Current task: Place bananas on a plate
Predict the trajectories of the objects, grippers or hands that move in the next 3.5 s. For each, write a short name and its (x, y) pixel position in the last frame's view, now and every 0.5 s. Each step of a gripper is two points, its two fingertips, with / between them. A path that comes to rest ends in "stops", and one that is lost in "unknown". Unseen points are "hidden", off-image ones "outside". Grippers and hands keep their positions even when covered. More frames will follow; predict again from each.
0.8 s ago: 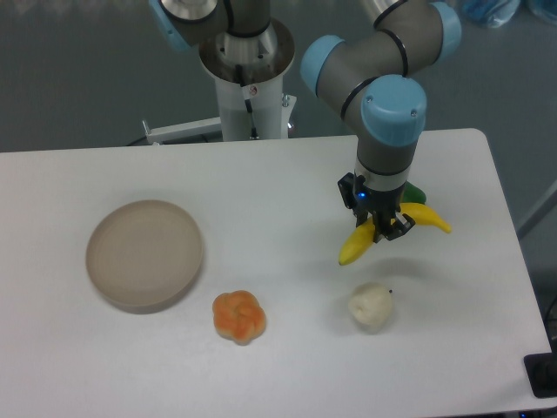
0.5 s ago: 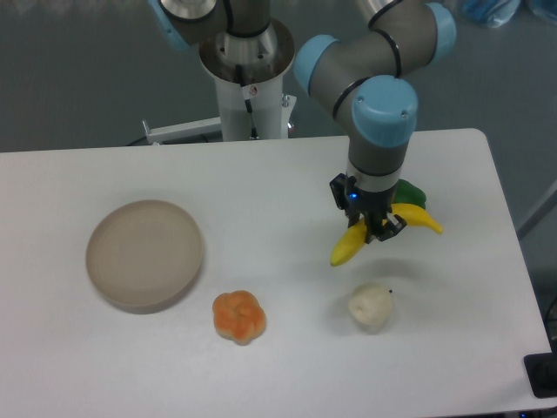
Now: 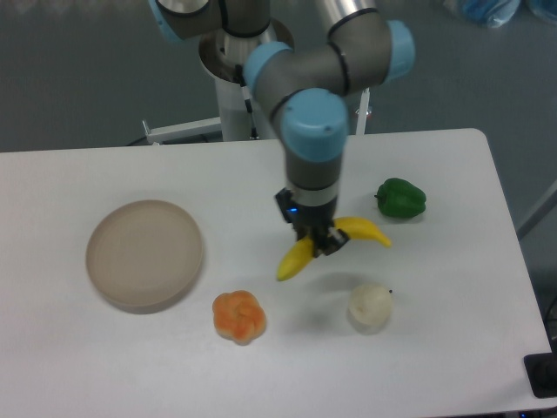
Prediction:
yellow banana: (329, 239) (243, 252) (178, 242) (147, 241) (148, 245) stops
gripper: (319, 249)/(310, 242) (234, 262)/(227, 255) (167, 251)/(160, 245) (136, 250)/(128, 244) (144, 265)/(113, 238) (176, 260)/(142, 236) (326, 264)/(284, 241) (422, 259)/(378, 232)

